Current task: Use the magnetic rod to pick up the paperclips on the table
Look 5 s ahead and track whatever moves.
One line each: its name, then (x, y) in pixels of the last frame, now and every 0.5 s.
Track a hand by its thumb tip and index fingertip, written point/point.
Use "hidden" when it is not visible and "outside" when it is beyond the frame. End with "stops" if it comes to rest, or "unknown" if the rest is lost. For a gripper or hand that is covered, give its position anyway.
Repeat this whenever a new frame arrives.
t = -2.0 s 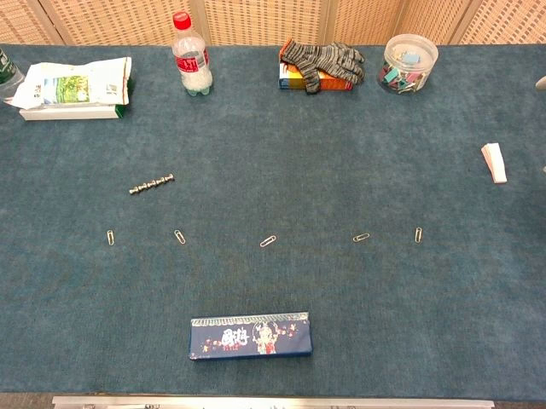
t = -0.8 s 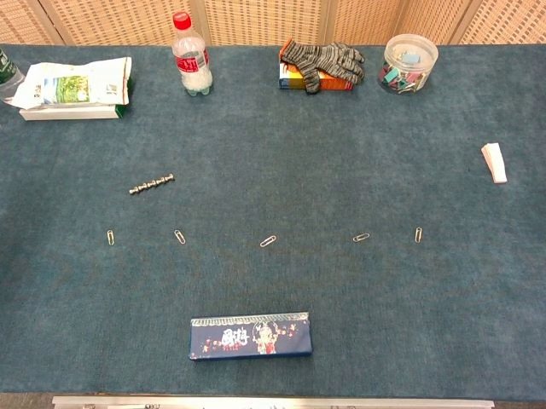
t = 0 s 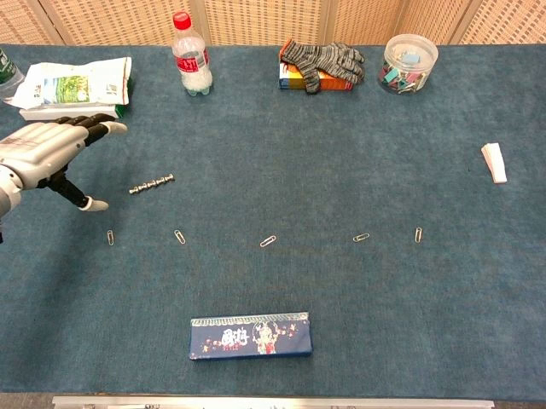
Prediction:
left robot hand: (106, 205)/(125, 129) (130, 196)/(146, 124) (137, 194)/(153, 125) (138, 192)/(153, 125) (141, 192)/(155, 126) (143, 187)/(156, 122) (149, 182)/(165, 114) (144, 188)/(159, 121) (140, 177)/(150, 112) (136, 186)/(150, 121) (128, 191)/(139, 153)

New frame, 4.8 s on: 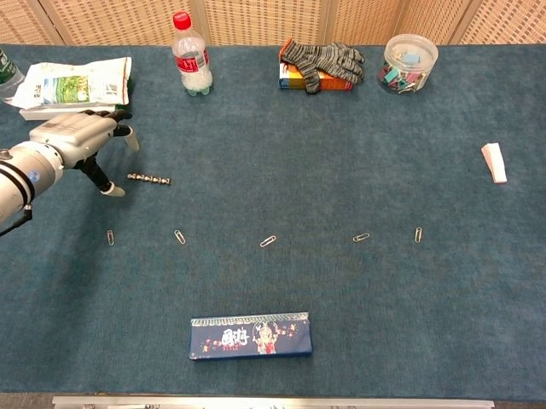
silver magnetic rod: (149, 179) (149, 179) (149, 179) (149, 179) (149, 179) (150, 180) (152, 179) (146, 175) (126, 180) (105, 205) (94, 230)
left robot hand: (123, 193)/(136, 148) (136, 190)/(143, 160) (142, 187)/(147, 167) (144, 186)/(146, 170) (144, 184)/(143, 173) (145, 185)/(145, 175) (148, 186)/(144, 177) (142, 182)/(136, 173) (122, 187)/(117, 178) (102, 213)/(97, 203) (91, 237)/(86, 227)

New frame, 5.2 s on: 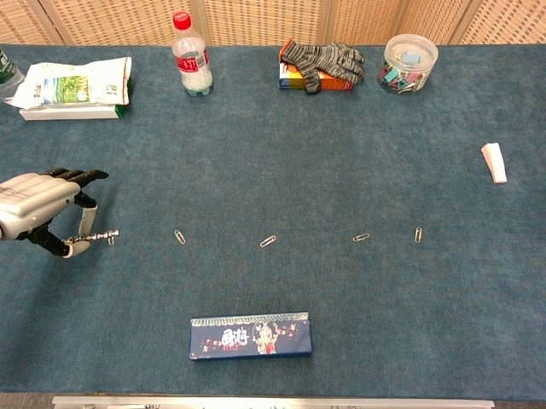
silver magnetic rod: (91, 238) (90, 240) (98, 237) (136, 237) (152, 245) (159, 239) (172, 224) (202, 207) (235, 189) (266, 181) (293, 189)
metal paperclip: (110, 238) (110, 238) (119, 237) (156, 239) (171, 245) (178, 241) (192, 226) (221, 209) (251, 192) (280, 187) (300, 203)
metal paperclip: (180, 237) (180, 237) (180, 237) (180, 237) (180, 237) (184, 235) (199, 220) (228, 203) (257, 186) (286, 183) (309, 202)
left robot hand: (88, 245)/(84, 234) (84, 247)/(79, 238) (94, 244)/(89, 235) (131, 244)/(126, 234) (146, 251)/(142, 241) (153, 246)/(148, 237) (166, 231)/(162, 221) (196, 213)/(191, 204) (227, 196)/(222, 187) (256, 182)/(259, 160) (278, 178)/(300, 122)

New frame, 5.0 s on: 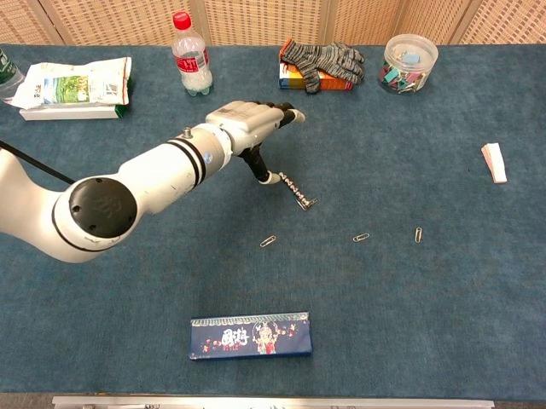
left robot hand: (279, 178)/(303, 119) (186, 175)/(214, 119) (93, 182)/(117, 131) outside outside outside outside outside outside outside outside
right robot hand: outside outside outside (540, 166)/(530, 80) (505, 170)/(479, 93) (464, 176)/(424, 109) (436, 178)/(393, 118) (390, 181)/(345, 147) (343, 174)/(311, 165) (317, 172)/(294, 175) (305, 174)/(283, 178)

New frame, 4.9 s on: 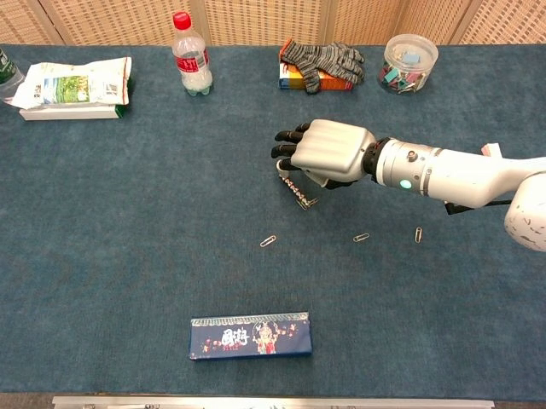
silver magnetic rod: (294, 190) (294, 190) (297, 187) (298, 187) (302, 187) (305, 186) (305, 186) (318, 181) (323, 183) stops
metal paperclip: (301, 204) (301, 204) (300, 204) (300, 204) (301, 203) (301, 201) (301, 201) (301, 190) (305, 186) stops
metal paperclip: (311, 204) (311, 204) (311, 204) (311, 204) (311, 204) (311, 204) (311, 204) (305, 199) (305, 194) stops
right robot hand: (307, 173)/(285, 176) (298, 178)/(276, 181) (322, 165)/(301, 169) (307, 173)/(289, 178) (313, 176)/(296, 180) (331, 167)/(314, 172) (315, 170)/(300, 175) (336, 169)/(322, 174) (343, 166)/(331, 171) (347, 173)/(332, 167) (344, 181)/(327, 166)

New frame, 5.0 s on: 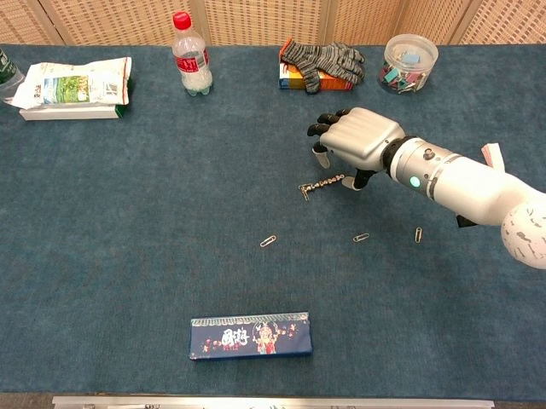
silver magnetic rod: (324, 183) (324, 183) (324, 183) (324, 183) (324, 183) (325, 183) (327, 181) (334, 180) (352, 189) (382, 213) (389, 230)
metal paperclip: (305, 186) (305, 186) (305, 186) (305, 186) (306, 186) (306, 186) (308, 184) (317, 182) (334, 190) (362, 213) (371, 230)
metal paperclip: (305, 193) (305, 193) (305, 193) (305, 193) (305, 194) (305, 194) (307, 194) (316, 192) (332, 201) (360, 224) (369, 240)
right robot hand: (344, 181)/(327, 166) (347, 181)/(336, 170) (345, 184)/(334, 174) (342, 185)/(331, 175) (340, 185)/(331, 176) (340, 184)/(333, 176) (342, 181)/(335, 173) (349, 181)/(341, 172) (367, 192)/(359, 182) (397, 215)/(388, 206) (404, 233)/(396, 223)

